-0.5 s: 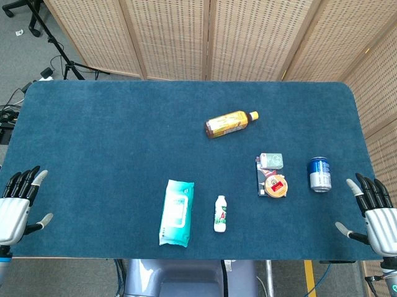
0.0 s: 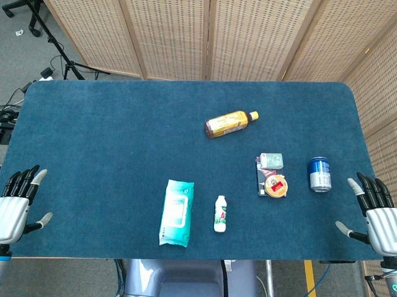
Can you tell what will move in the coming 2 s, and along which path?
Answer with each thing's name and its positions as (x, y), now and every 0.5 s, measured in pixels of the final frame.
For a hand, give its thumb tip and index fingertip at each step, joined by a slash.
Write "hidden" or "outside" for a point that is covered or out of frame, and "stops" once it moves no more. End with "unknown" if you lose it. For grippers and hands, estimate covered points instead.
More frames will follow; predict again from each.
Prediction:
left robot hand: (51, 213)/(46, 170) (51, 212)/(46, 169) (50, 209)/(43, 165) (48, 205)/(40, 163) (48, 205)/(40, 162)
right robot hand: (337, 222)/(349, 179) (361, 204)/(356, 173) (323, 192)/(310, 161) (294, 183)/(280, 158) (287, 178)/(274, 157)

